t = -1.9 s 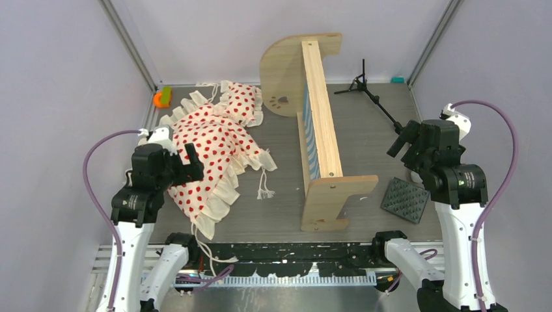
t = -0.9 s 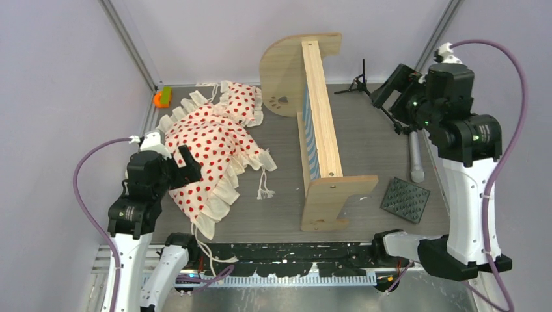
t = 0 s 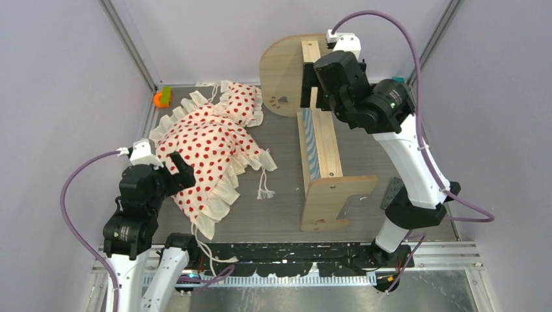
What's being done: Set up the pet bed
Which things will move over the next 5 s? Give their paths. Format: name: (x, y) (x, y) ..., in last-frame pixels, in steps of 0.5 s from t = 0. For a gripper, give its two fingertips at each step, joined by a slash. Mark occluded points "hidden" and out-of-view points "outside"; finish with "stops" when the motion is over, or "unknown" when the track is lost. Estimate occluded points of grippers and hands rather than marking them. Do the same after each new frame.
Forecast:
wooden pet bed with striped base: (317, 129) (317, 129) (317, 129) (318, 129) (343, 123) (351, 121) (354, 121) stops
robot's left gripper: (164, 175)/(192, 166) (164, 175)/(192, 166) (164, 175)/(192, 166) (164, 176)/(192, 167) (164, 176)/(193, 167) (164, 176)/(193, 167) (173, 172)/(201, 165) (212, 149)/(233, 141) (284, 136)/(303, 132) (315, 143)/(329, 139) (327, 145)/(330, 143)
robot's right gripper: (307, 93)/(340, 93) (303, 102)/(335, 97) (305, 103)/(330, 99) (311, 102)/(330, 98) (349, 91)/(367, 95) (360, 91)/(375, 97) (363, 92)/(378, 98) (369, 93)/(383, 100) stops

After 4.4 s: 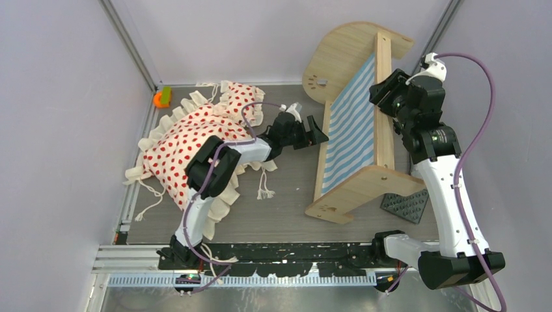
wooden pet bed with striped base: (357, 122) (357, 122) (357, 122) (344, 124) (318, 150) (317, 148) (317, 139) stops
robot's left gripper: (313, 142)/(328, 138) (326, 144)/(331, 142) (325, 144)/(328, 142) (300, 134)/(304, 134) (276, 130)/(279, 130) (276, 128)/(280, 128) (277, 117)/(280, 118) (263, 110)/(276, 111) (184, 153)/(212, 147) (170, 176)/(195, 161) (175, 182)/(197, 167)
robot's right gripper: (372, 93)/(386, 100) (372, 93)/(386, 100) (373, 93)/(388, 100) (372, 107)/(386, 115) (355, 167)/(365, 174) (356, 166)/(364, 171) (354, 152)/(365, 158) (364, 135)/(382, 144) (363, 139)/(386, 150) (347, 140)/(368, 149) (347, 140)/(369, 148)

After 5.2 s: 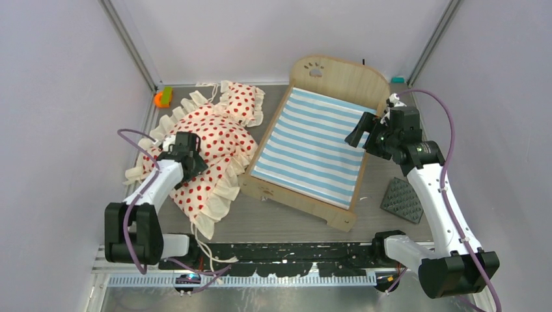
large red-dotted ruffled blanket: (199, 158) (199, 150) (186, 154) (213, 137) (262, 108) (302, 91) (323, 95) (328, 111) (319, 135) stops
robot's left gripper: (181, 184)/(198, 171) (185, 160)/(186, 160) (173, 120)/(173, 120) (184, 91)/(185, 90) (264, 61)/(264, 60) (303, 34)/(303, 34) (325, 35)/(326, 35) (327, 103)/(357, 99) (266, 108)/(299, 112) (245, 147)/(270, 147) (262, 152)/(284, 149)
robot's right gripper: (347, 140)/(368, 148) (348, 138)/(369, 146) (340, 131)/(359, 138) (327, 122)/(346, 128) (364, 121)/(387, 132) (380, 129)/(405, 142) (391, 135)/(417, 149) (398, 139)/(425, 154) (374, 147)/(401, 157) (342, 168)/(363, 177) (338, 160)/(355, 172)

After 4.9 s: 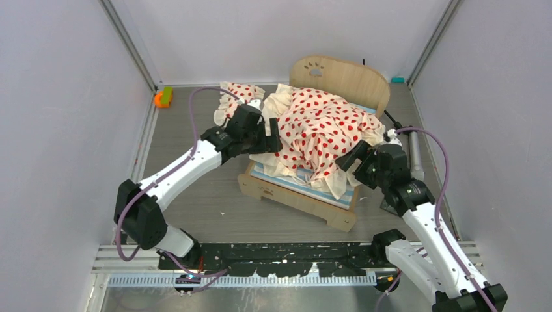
wooden pet bed with striped base: (317, 140) (317, 140) (317, 140) (317, 140) (317, 140) (317, 140) (317, 140) (317, 140) (318, 139) (317, 136) (306, 130)
large red-dotted ruffled blanket: (317, 139) (318, 137) (321, 133) (314, 134) (312, 143) (311, 149) (311, 149) (311, 149) (312, 147) (303, 139) (283, 129)
robot's left gripper: (259, 148)/(282, 147) (274, 156)/(284, 154) (273, 138)/(273, 138) (259, 120)/(260, 120) (255, 141)/(256, 142) (236, 144)/(260, 153) (245, 183)/(255, 188) (253, 204)/(262, 207) (257, 193)/(268, 194) (247, 184)/(258, 184) (220, 170)/(231, 168)
robot's right gripper: (338, 161)/(356, 173) (342, 160)/(352, 168) (357, 155)/(359, 156) (367, 156)/(370, 157) (366, 164)/(376, 167) (369, 157)/(393, 166) (379, 164)/(402, 176) (381, 185)/(402, 201) (367, 203)/(385, 215) (328, 211)/(343, 217) (265, 196)/(282, 199)

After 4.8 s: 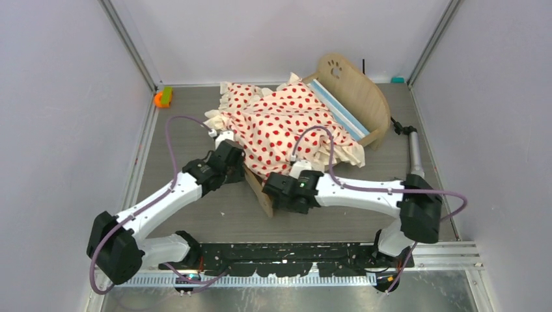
large red-dotted ruffled blanket: (285, 128) (277, 131) (273, 131) (273, 130) (278, 124) (284, 118) stops
robot's left gripper: (230, 174)/(242, 173) (199, 174)/(214, 170) (200, 173)/(217, 168) (204, 170)/(221, 166) (215, 158)/(232, 156) (252, 155)/(265, 158) (258, 148)/(271, 154) (261, 142)/(274, 149) (264, 145)/(271, 149) (264, 146)/(265, 147) (264, 153)/(265, 153)
robot's right gripper: (280, 203)/(297, 206) (271, 192)/(292, 192) (284, 152)/(309, 152) (262, 150)/(281, 145) (292, 123)/(294, 123) (294, 117)/(296, 118) (296, 111)/(297, 112) stops

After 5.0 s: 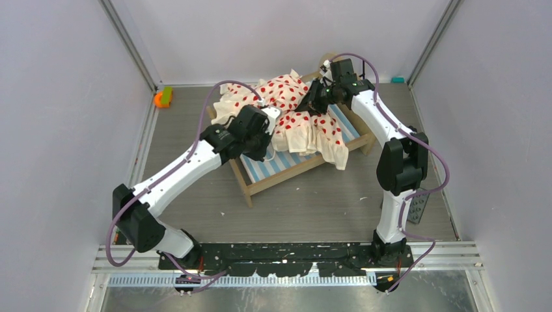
robot's left gripper: (264, 153)/(265, 154) (266, 152)/(267, 153) (258, 145)/(259, 145) (267, 113)/(267, 113) (265, 103)/(266, 103) (266, 100)/(267, 100) (264, 98)/(264, 98) (261, 100)/(261, 100) (258, 117)/(258, 117) (257, 104)/(258, 104) (257, 104)/(258, 104)
robot's right gripper: (296, 111)/(298, 112) (295, 111)/(298, 113) (298, 106)/(309, 112) (293, 131)/(305, 132) (262, 165)/(273, 161) (247, 151)/(258, 146) (247, 140)/(254, 138) (252, 142)/(254, 141) (264, 159)/(266, 158) (254, 161)/(263, 157) (250, 148)/(260, 144)

